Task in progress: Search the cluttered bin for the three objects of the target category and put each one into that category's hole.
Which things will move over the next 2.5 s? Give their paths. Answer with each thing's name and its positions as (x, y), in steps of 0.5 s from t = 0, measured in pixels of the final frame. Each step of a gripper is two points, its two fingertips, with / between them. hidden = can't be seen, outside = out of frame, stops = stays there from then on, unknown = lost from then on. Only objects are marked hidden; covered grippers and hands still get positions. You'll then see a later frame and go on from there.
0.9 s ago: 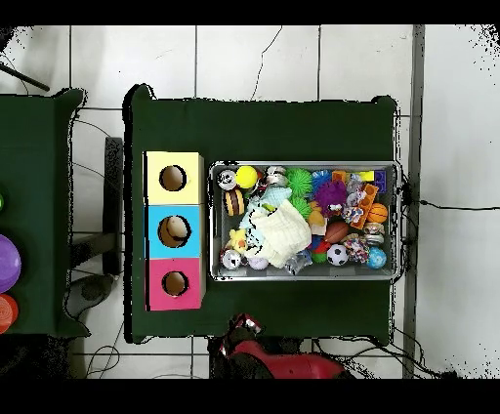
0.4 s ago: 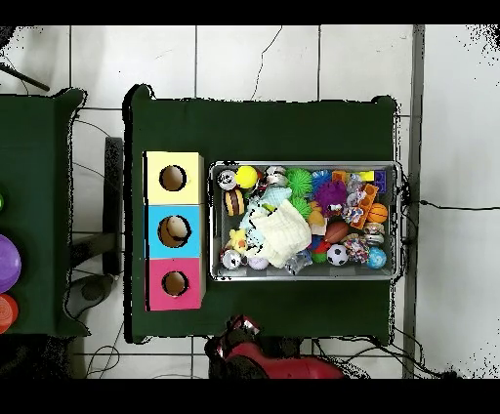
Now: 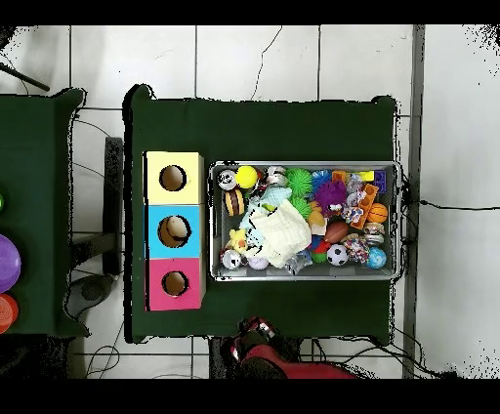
robot gripper: (257, 319)/(273, 330) (263, 323)/(280, 335) (263, 325)/(280, 337) (277, 319)/(294, 331) (284, 306)/(302, 318) (288, 297)/(306, 308)

